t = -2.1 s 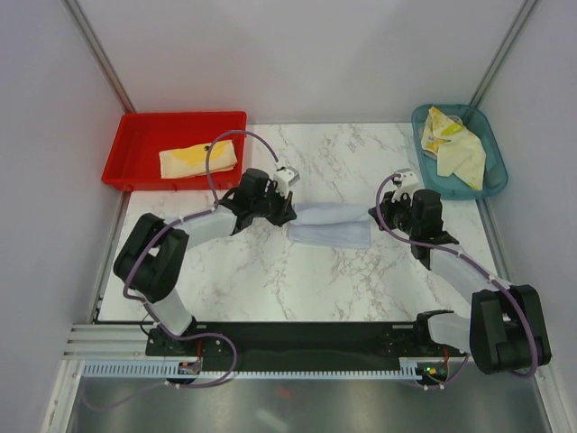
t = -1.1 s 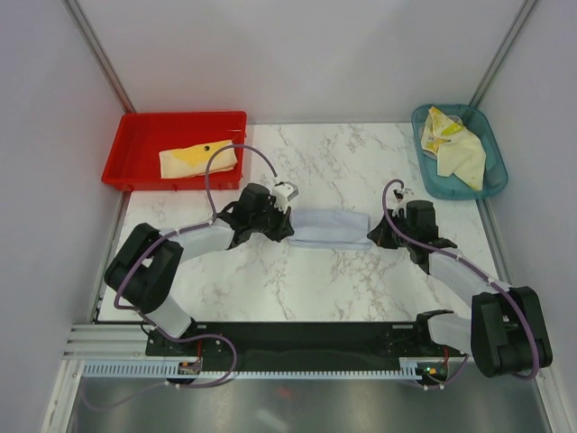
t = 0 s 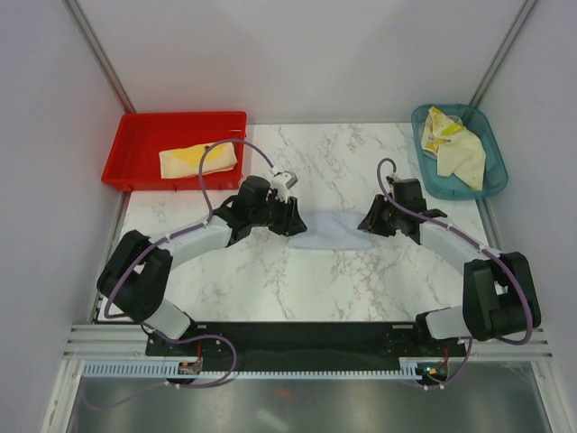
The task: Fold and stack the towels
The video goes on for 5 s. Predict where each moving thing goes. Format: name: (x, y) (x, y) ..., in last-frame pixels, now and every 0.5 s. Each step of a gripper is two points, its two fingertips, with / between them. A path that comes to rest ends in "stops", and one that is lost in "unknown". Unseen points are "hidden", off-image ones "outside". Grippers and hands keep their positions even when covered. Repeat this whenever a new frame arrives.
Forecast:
robot's left gripper: (299, 225)/(306, 228) (297, 234)/(306, 236) (293, 213)/(301, 214) (289, 212)/(297, 212) (301, 212)/(306, 213) (291, 217)/(298, 217) (295, 227)/(300, 228) (293, 247)/(299, 247) (282, 225)/(293, 225) (289, 228)/(301, 227) (294, 228)/(295, 228)
robot's right gripper: (360, 227)/(364, 229) (360, 234)/(364, 236) (356, 244)/(360, 246) (355, 235)/(360, 237) (360, 250)/(363, 251) (359, 246)/(363, 247) (360, 217)/(364, 218) (359, 213)/(363, 214) (364, 228)/(366, 228) (364, 222)/(368, 223) (361, 196)/(379, 203)

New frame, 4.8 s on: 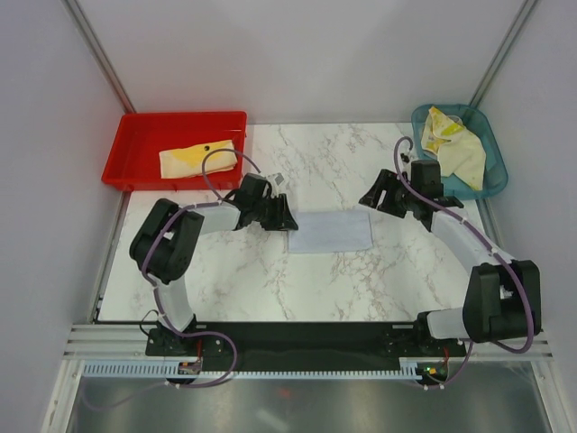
light blue towel: (330, 232) (329, 229) (328, 228) (327, 228) (324, 225) (297, 197) (238, 159) (208, 157) (201, 157) stops
robot's left gripper: (291, 228)/(297, 228) (296, 225)/(296, 225) (286, 222)/(294, 221) (289, 228)/(300, 226) (294, 224)/(294, 224) (267, 182)/(267, 182) (205, 151)/(205, 151) (176, 159)/(176, 159) (167, 164)/(174, 161) (160, 155)/(172, 150) (161, 160)/(174, 154)

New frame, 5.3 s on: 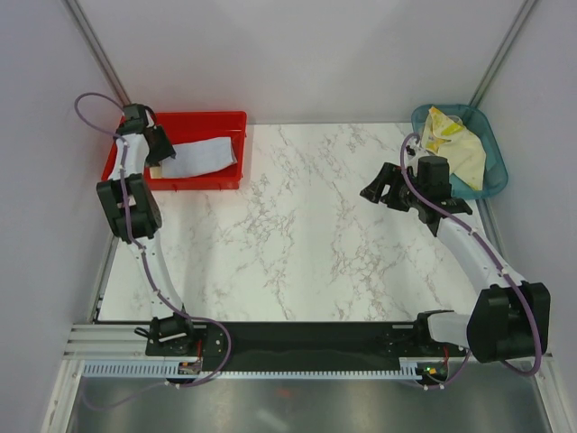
light blue towel: (198, 157) (199, 157) (199, 156) (188, 156) stops
green crocodile towel: (453, 149) (453, 149) (453, 149) (453, 149) (453, 149) (453, 149) (453, 149) (453, 148) (441, 144) (363, 154) (337, 239)
robot's left gripper: (161, 164)/(174, 157) (171, 166)/(176, 164) (172, 159)/(172, 159) (152, 160)/(160, 155) (143, 161)/(157, 155) (205, 146)/(231, 141) (227, 162)/(252, 157) (253, 180)/(275, 176) (254, 175)/(276, 171) (245, 198)/(266, 195) (246, 232)/(265, 229)
robot's right gripper: (362, 193)/(380, 198) (362, 192)/(380, 197) (359, 192)/(377, 197) (357, 193)/(375, 197) (356, 193)/(374, 197) (400, 135)/(423, 144) (443, 150)/(463, 161) (447, 139)/(459, 146) (454, 120)/(454, 120) (392, 151)/(392, 151) (374, 222)/(381, 225)

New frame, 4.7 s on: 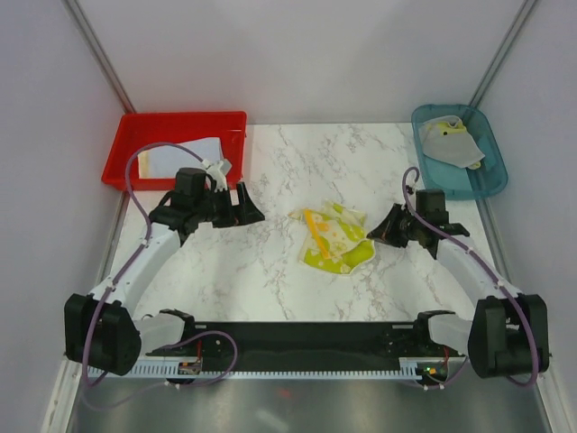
green crocodile towel: (335, 238) (338, 240) (338, 240) (338, 240) (338, 241) (339, 240) (341, 240) (341, 240) (342, 240) (334, 212) (327, 215)
robot's left gripper: (242, 219)/(263, 217) (249, 230)/(268, 226) (236, 207)/(257, 204) (235, 208)/(256, 205) (247, 208)/(265, 208) (275, 197)/(287, 202) (284, 189)/(294, 200) (293, 205)/(300, 216) (296, 214)/(300, 220) (296, 181)/(296, 181) (269, 183)/(269, 183)
robot's right gripper: (369, 234)/(369, 234) (350, 210)/(358, 210) (318, 250)/(325, 247) (322, 254)/(324, 254) (323, 246)/(323, 246) (345, 219)/(345, 219) (354, 211)/(354, 211) (354, 210)/(354, 210) (353, 208)/(353, 208) (352, 171)/(352, 171) (381, 188)/(381, 188)

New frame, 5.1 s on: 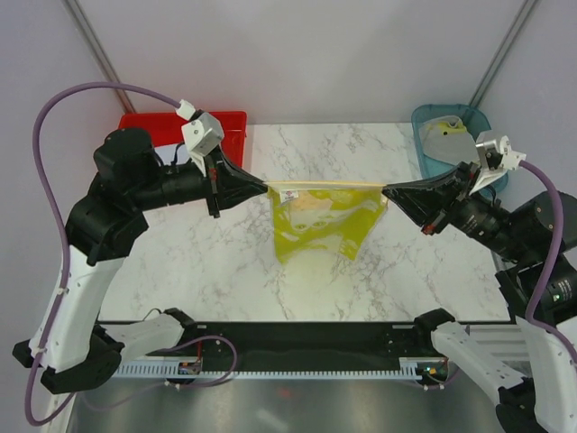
green crocodile towel: (325, 219) (328, 221) (319, 217) (310, 212) (305, 213) (305, 216) (304, 217) (304, 217) (303, 217) (305, 219) (310, 221)
robot's left gripper: (267, 184)/(267, 184) (280, 144)/(280, 144) (278, 124)/(278, 124) (276, 158)/(276, 158) (270, 186)/(270, 186) (268, 216)/(268, 216) (268, 225)/(268, 225) (253, 226)/(266, 232) (254, 231)/(266, 233) (254, 250)/(267, 249) (260, 245)/(272, 244)
robot's right gripper: (385, 184)/(385, 184) (352, 132)/(352, 132) (347, 126)/(347, 126) (345, 150)/(345, 150) (341, 191)/(341, 191) (340, 218)/(340, 218) (341, 227)/(341, 227) (346, 246)/(351, 245) (334, 242)/(340, 245) (343, 246)/(347, 247) (348, 247)/(356, 249)

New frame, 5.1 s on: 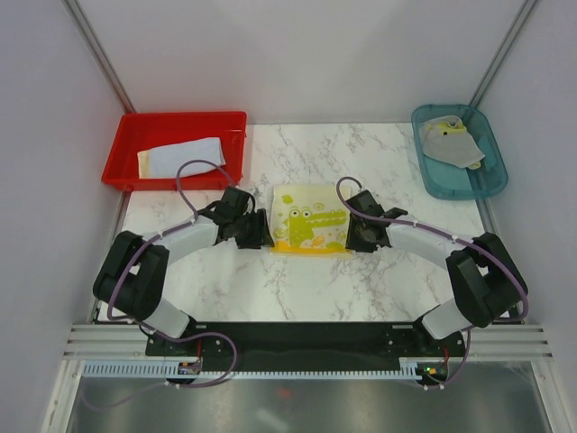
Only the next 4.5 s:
robot's left gripper: (261, 246)/(273, 244) (272, 248)/(274, 247) (272, 245)/(274, 245) (271, 245)/(277, 244) (274, 248)/(275, 248) (276, 245)/(276, 245) (278, 246)/(278, 246) (279, 259)/(279, 259) (276, 246)/(286, 245) (283, 202)/(289, 202)
robot's right gripper: (348, 248)/(356, 249) (350, 252)/(352, 252) (351, 250)/(353, 250) (350, 249)/(354, 249) (349, 250)/(354, 250) (352, 249)/(352, 249) (353, 245)/(353, 245) (358, 257)/(358, 257) (355, 253)/(365, 253) (354, 249)/(355, 249)

